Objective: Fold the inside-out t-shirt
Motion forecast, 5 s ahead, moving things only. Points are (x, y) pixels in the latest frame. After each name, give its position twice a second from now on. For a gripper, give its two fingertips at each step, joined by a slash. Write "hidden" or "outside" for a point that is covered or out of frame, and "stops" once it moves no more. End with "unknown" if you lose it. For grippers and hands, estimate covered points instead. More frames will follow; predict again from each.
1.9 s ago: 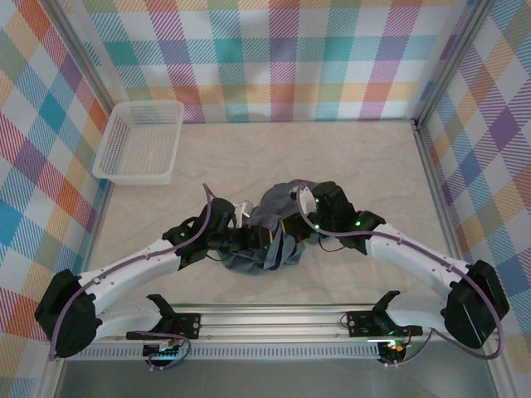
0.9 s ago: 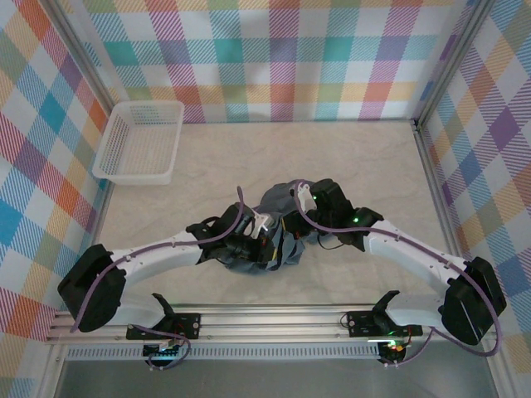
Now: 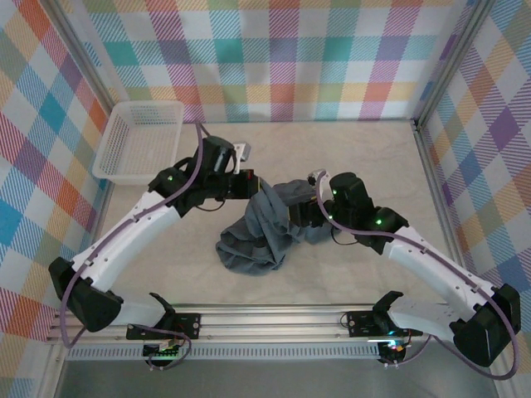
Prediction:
grey-blue t-shirt: (271, 226) (272, 225) (274, 225) (275, 224) (269, 205) (256, 190) (249, 187) (250, 201) (251, 214) (251, 220) (251, 220)
robot's left gripper: (256, 184)/(256, 184) (272, 169)/(272, 169) (241, 179)/(254, 178) (245, 228)/(265, 220) (234, 150)/(234, 149) (208, 95)/(209, 95) (215, 133)/(215, 133) (247, 198)/(248, 198) (245, 191)/(247, 191) stops
robot's right gripper: (290, 209)/(306, 203) (274, 201)/(289, 192) (281, 190)/(281, 190) (292, 188)/(292, 188) (317, 170)/(317, 170) (323, 138)/(324, 138) (312, 187)/(312, 187) (306, 243)/(317, 246) (305, 230)/(315, 233) (306, 228)/(309, 229) (303, 228)/(309, 232)

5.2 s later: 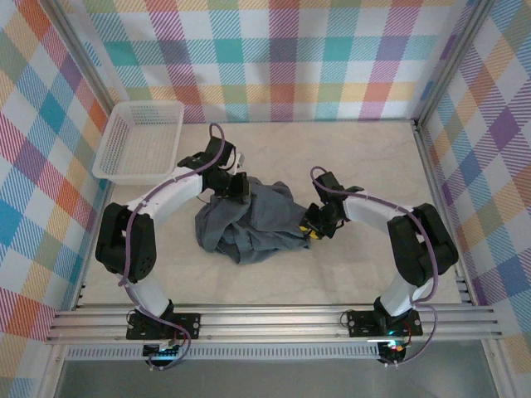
grey-blue t-shirt: (251, 220) (252, 216) (252, 213) (251, 214) (253, 214) (288, 201) (292, 212) (286, 231) (281, 246) stops
robot's left gripper: (245, 192)/(247, 192) (244, 192)/(245, 192) (234, 176)/(234, 176) (241, 184)/(242, 184) (216, 193)/(242, 189) (271, 215)/(271, 215) (256, 143)/(257, 143) (266, 190)/(285, 198) (207, 254)/(223, 249) (210, 264)/(223, 257) (208, 275)/(221, 268)
robot's right gripper: (303, 229)/(309, 233) (311, 234)/(312, 234) (330, 185)/(330, 185) (326, 178)/(326, 178) (329, 197)/(329, 198) (343, 135)/(344, 135) (371, 37)/(371, 37) (347, 182)/(347, 182) (349, 190)/(350, 190) (345, 187)/(346, 187) (345, 185)/(345, 185)

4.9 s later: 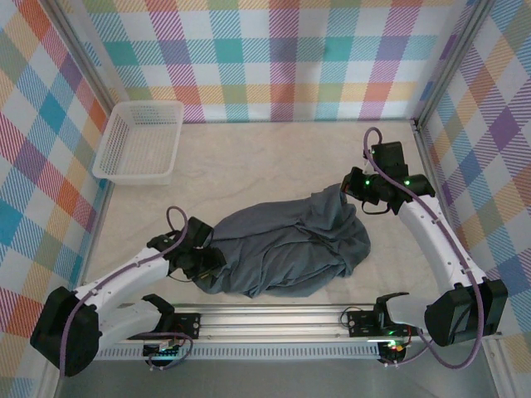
grey-blue t-shirt: (283, 245) (283, 245) (285, 236) (281, 161) (274, 120) (278, 139) (288, 169) (284, 208) (283, 216) stops
robot's left gripper: (207, 271)/(221, 264) (216, 268)/(220, 265) (213, 237)/(213, 237) (127, 59)/(127, 59) (89, 58)/(89, 58) (58, 50)/(58, 50) (147, 68)/(147, 68) (162, 76)/(175, 67) (237, 154)/(241, 153) (228, 188)/(228, 188) (228, 169)/(229, 169)
robot's right gripper: (345, 185)/(345, 185) (344, 185)/(344, 185) (345, 174)/(345, 174) (437, 39)/(437, 39) (490, 6)/(490, 6) outside outside (397, 21)/(417, 26) (359, 131)/(363, 134) (335, 193)/(335, 193) (335, 164)/(335, 164)

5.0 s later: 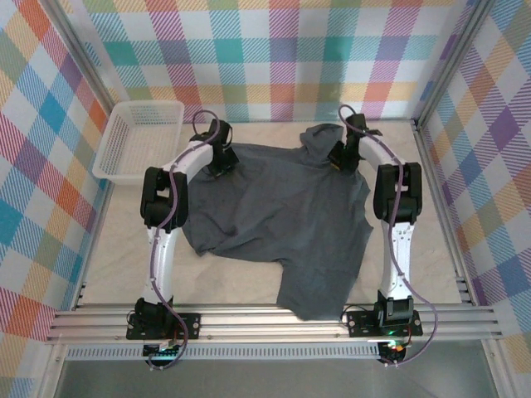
grey-blue t-shirt: (283, 214) (283, 214) (283, 214) (283, 213) (281, 211) (281, 208) (283, 199) stops
robot's left gripper: (229, 169)/(229, 169) (214, 146)/(220, 142) (198, 208)/(207, 203) (187, 241)/(204, 229) (192, 258)/(202, 250) (195, 245)/(196, 244) (193, 212)/(194, 212) (179, 210)/(187, 205) (178, 220)/(187, 214) (184, 221)/(192, 216) (192, 217)/(196, 214)
robot's right gripper: (335, 164)/(335, 164) (349, 133)/(350, 133) (358, 235)/(371, 246) (349, 272)/(357, 279) (353, 246)/(353, 246) (354, 235)/(354, 235) (355, 210)/(358, 212) (363, 225)/(374, 233) (364, 260)/(364, 260) (366, 243)/(366, 243) (365, 244)/(365, 244)

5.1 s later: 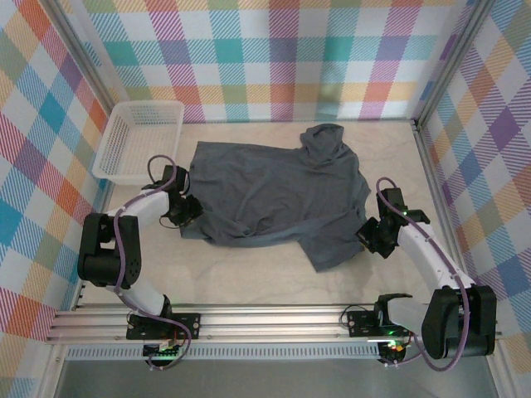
grey-blue t-shirt: (282, 197) (282, 196) (270, 105) (269, 135) (272, 129) (286, 95) (294, 125) (288, 170) (289, 181) (290, 193) (290, 197)
robot's left gripper: (192, 218)/(198, 215) (194, 217)/(194, 217) (108, 57)/(108, 57) (62, 38)/(63, 37) (142, 27)/(142, 26) (112, 3)/(113, 3) (187, 167)/(187, 167) (185, 190)/(185, 190) (169, 208)/(183, 197) (221, 171)/(222, 171) (214, 173)/(214, 172)
robot's right gripper: (365, 244)/(365, 244) (366, 238)/(366, 238) (438, 66)/(438, 66) outside outside outside (364, 163)/(364, 163) (374, 188)/(374, 188) (399, 190)/(409, 208) (349, 177)/(352, 180) (356, 203)/(356, 203)

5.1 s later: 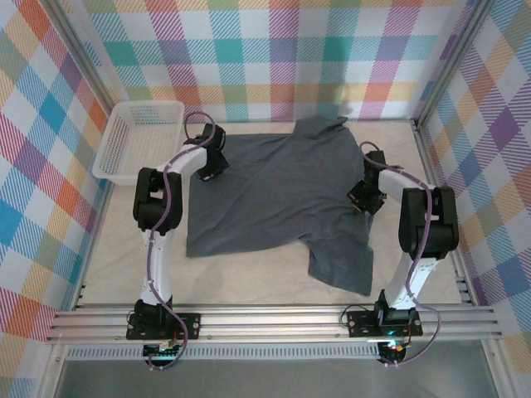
grey-blue t-shirt: (290, 197) (290, 197) (290, 197) (291, 198) (296, 201) (296, 201) (299, 207) (302, 198) (302, 193) stops
robot's left gripper: (214, 173)/(214, 173) (211, 173)/(221, 168) (193, 191)/(204, 185) (180, 223)/(193, 216) (177, 260)/(189, 252) (191, 256)/(191, 256) (180, 256)/(180, 256) (188, 207)/(188, 207) (194, 196)/(194, 196) (192, 195)/(202, 190) (210, 204)/(224, 199)
robot's right gripper: (358, 207)/(358, 207) (368, 199)/(375, 206) (368, 236)/(373, 241) (374, 239)/(374, 239) (384, 242)/(384, 242) (383, 243)/(383, 243) (392, 258)/(392, 259) (393, 214)/(393, 214) (390, 209)/(390, 209) (385, 203)/(394, 211) (371, 252)/(381, 262)

